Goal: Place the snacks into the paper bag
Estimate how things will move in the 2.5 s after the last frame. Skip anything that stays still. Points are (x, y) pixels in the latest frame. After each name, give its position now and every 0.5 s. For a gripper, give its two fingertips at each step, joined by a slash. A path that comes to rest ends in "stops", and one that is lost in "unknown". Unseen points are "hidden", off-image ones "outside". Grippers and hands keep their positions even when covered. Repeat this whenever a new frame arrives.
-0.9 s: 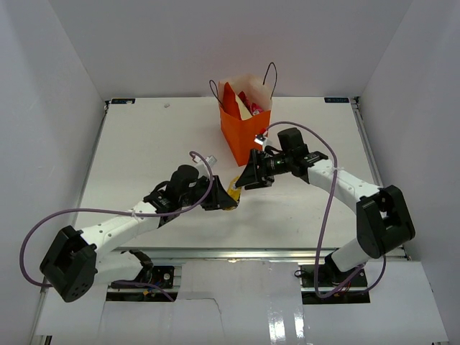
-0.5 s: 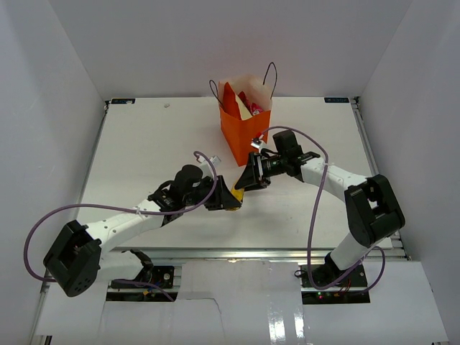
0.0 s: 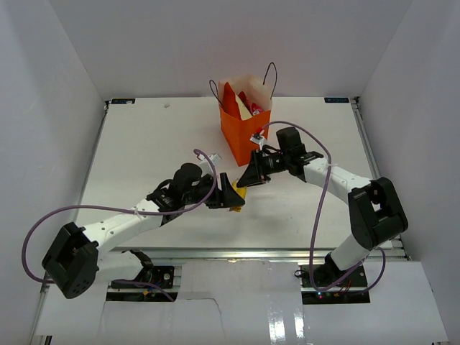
yellow snack packet: (238, 196) (249, 144) (257, 71) (255, 103) stops
robot's left gripper: (234, 202)/(245, 202) (216, 190)/(229, 193) (206, 197)/(219, 199) (204, 197)/(217, 198) (201, 193)/(216, 193) (193, 190)/(211, 189)
robot's right gripper: (237, 185)/(238, 185) (248, 136)/(249, 134) (257, 63)/(259, 60) (246, 81)/(264, 63) (290, 138)/(311, 129) (309, 154)/(334, 149)

